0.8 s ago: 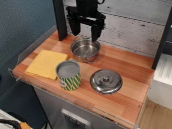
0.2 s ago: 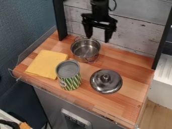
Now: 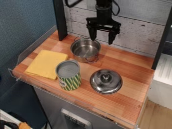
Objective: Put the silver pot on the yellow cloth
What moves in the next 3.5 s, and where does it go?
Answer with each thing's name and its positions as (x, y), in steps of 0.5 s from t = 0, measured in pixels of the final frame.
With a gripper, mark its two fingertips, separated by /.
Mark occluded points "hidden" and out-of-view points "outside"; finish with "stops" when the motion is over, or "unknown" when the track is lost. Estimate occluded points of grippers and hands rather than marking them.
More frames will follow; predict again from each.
silver pot: (85, 50) (85, 50) (85, 50) (83, 44) (67, 41) (44, 50) (42, 57) (44, 59)
black robot gripper: (93, 40)/(110, 44) (93, 49)/(107, 52) (94, 55)/(103, 57) (94, 47)/(98, 49) (78, 41)/(82, 43) (55, 50)/(59, 52) (53, 56)/(57, 59) (51, 54)/(61, 55)

